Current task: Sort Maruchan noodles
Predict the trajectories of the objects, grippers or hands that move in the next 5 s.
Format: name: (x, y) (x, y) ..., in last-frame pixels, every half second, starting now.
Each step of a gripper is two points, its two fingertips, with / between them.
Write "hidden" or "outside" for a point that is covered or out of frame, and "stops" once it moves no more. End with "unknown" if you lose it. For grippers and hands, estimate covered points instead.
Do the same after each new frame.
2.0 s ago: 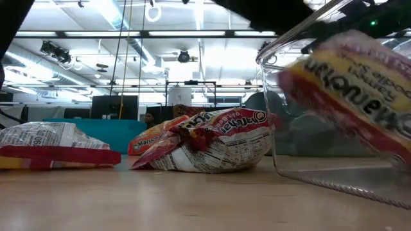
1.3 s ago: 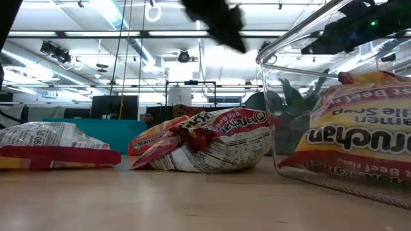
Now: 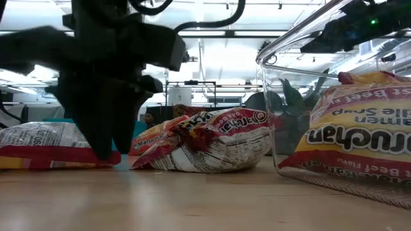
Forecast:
red and yellow ramen packet: (51, 147) (84, 120) (142, 75) (200, 31) (289, 24) (357, 25) (344, 61) (338, 75) (341, 77) (347, 76) (350, 80)
robot's left gripper: (124, 154)/(105, 158) (101, 169)/(99, 170) (153, 54)/(153, 54) outside outside outside outside (335, 26)/(330, 13) (275, 37)/(267, 21) (327, 35)/(320, 23) (315, 27)/(311, 18)

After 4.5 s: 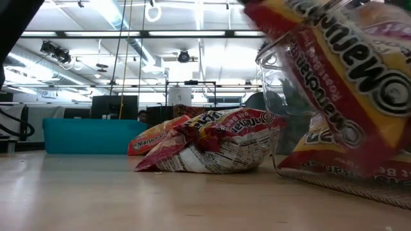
red and yellow ramen packet: (347, 76) (350, 80) (353, 84) (354, 88) (353, 92) (353, 95) (352, 103) stops
robot's left gripper: (327, 35)/(320, 23) (315, 27)/(311, 18) (336, 38)/(327, 27) outside (329, 33)/(318, 17) outside (341, 38)/(334, 24) (241, 65)/(232, 55) (187, 111)/(176, 104) (178, 127)/(169, 124) (179, 127)/(171, 125)

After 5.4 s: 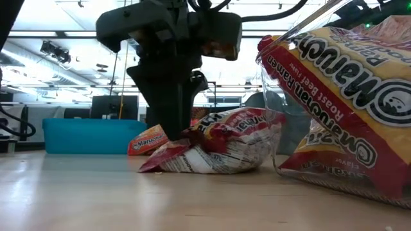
crumpled red and white ramen packet: (217, 142) (237, 105) (257, 68) (283, 40) (334, 47) (385, 53) (394, 54) stops
robot's left gripper: (185, 140)/(177, 138) (188, 139)/(184, 139) (193, 85)/(193, 85) (257, 20)/(257, 20) outside (393, 37)/(396, 37) (350, 14)/(357, 4) (220, 103)/(219, 104) (196, 115)/(191, 116) (192, 130)/(185, 132) (187, 131)/(184, 132)

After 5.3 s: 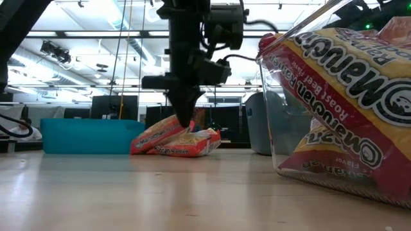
orange ramen packet: (161, 135) (136, 127) (111, 119) (86, 112) (87, 122) (88, 132) (88, 138) (88, 141) stops
orange ramen packet: (187, 144) (187, 144) (187, 144) (187, 144) (187, 144) (187, 144) (187, 144) (187, 144) (184, 144) (174, 132) (158, 102)
robot's left gripper: (187, 128)/(187, 128) (181, 82)/(181, 82) (135, 81)/(135, 81) (118, 113)/(118, 113) (116, 121)/(115, 121) (136, 112)/(127, 116) (204, 104)/(201, 107) (225, 127)/(224, 129) (213, 137)/(212, 138) (211, 132)/(211, 132) (190, 86)/(190, 86)

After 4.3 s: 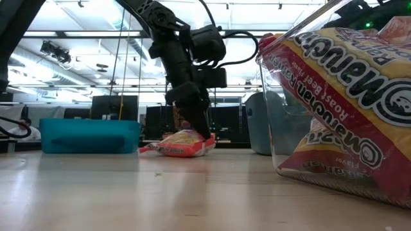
orange ramen packet: (181, 144) (164, 114) (148, 84) (135, 84) (117, 97) (97, 115) (95, 124) stops
robot's left gripper: (211, 138)/(211, 139) (208, 101)/(208, 101) (172, 77)/(172, 77) (165, 61)/(165, 61) (143, 87)/(143, 87) (122, 113)/(122, 113) (120, 111)/(124, 110) (124, 96)/(126, 93) (144, 56)/(144, 52) (148, 38)/(147, 36) (130, 39)/(130, 39)
robot's right gripper: (294, 54)/(296, 53) (294, 55)/(297, 54) (295, 56)/(297, 56) (295, 58)/(297, 57) (295, 61)/(298, 60) (294, 58)/(297, 57) (294, 57)/(296, 57) (299, 63)/(301, 62) (308, 40)/(307, 42) (326, 27)/(324, 30) (324, 26)/(323, 28)

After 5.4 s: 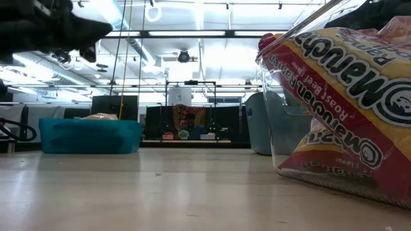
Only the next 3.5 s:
robot's left gripper: (112, 26)/(112, 26) (107, 49)/(106, 47) stops

